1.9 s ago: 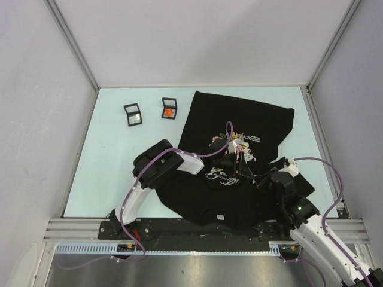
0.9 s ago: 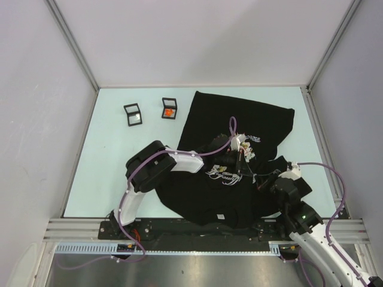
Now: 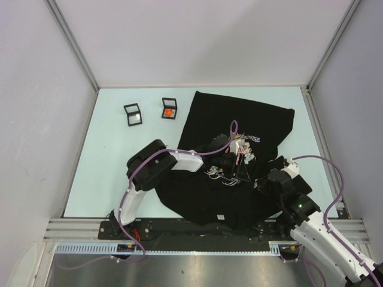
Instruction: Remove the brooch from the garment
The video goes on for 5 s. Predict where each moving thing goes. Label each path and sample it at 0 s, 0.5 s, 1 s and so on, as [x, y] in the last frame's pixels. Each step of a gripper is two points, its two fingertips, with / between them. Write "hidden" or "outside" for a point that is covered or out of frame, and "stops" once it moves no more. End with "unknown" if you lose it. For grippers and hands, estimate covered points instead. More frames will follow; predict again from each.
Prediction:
robot's left gripper: [244, 180]/[250, 181] [243, 178]/[249, 180] [245, 180]/[251, 182] [245, 179]/[252, 182] [245, 179]/[252, 182] [245, 179]/[252, 182] [250, 177]/[254, 179] stops

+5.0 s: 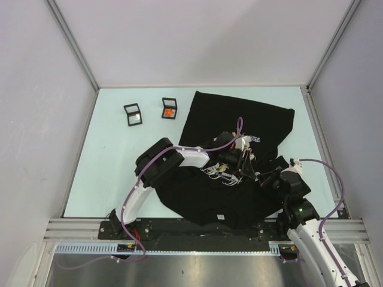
round white brooch: [257, 176] [257, 178] [256, 180] [254, 179] [236, 171] [218, 162] [205, 158] [201, 159] [200, 160] [197, 157] [193, 156]
robot's left gripper: [251, 177]/[255, 177] [252, 179]/[255, 179] [252, 178]/[253, 178] [248, 174]/[255, 174] [245, 160]/[255, 164] [211, 164]/[218, 169] [196, 163]/[200, 165] [197, 163]/[198, 163] [198, 163]/[198, 163] [193, 159]/[193, 159] [190, 159]/[190, 159]
robot's right gripper: [258, 176]/[258, 176] [258, 178]/[258, 178] [254, 180]/[254, 180] [258, 179]/[258, 179] [263, 178]/[263, 178] [228, 163]/[228, 163] [205, 155]/[205, 155] [203, 157]/[203, 157] [203, 158]/[203, 158] [199, 159]/[204, 157] [195, 159]/[198, 157]

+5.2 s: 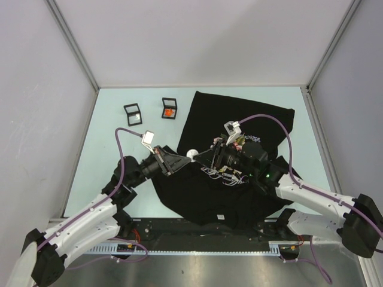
round white brooch: [192, 155] [191, 155] [191, 155] [191, 155] [187, 151] [172, 141] hidden hidden hidden hidden hidden
robot's left gripper: [190, 158]/[190, 158] [190, 158]/[190, 158] [190, 158]/[190, 158] [190, 159]/[190, 159] [189, 156]/[189, 156] [163, 139]/[163, 139] [140, 120]/[140, 120] [136, 114]/[136, 114] [134, 116]/[134, 116] [132, 117]/[134, 118] [128, 113]/[139, 118]
robot's right gripper: [194, 157]/[196, 156] [193, 156]/[196, 155] [193, 154]/[195, 154] [194, 155]/[196, 155] [198, 153]/[205, 154] [228, 149]/[238, 150] [233, 154]/[242, 154] [241, 150]/[251, 151] stops

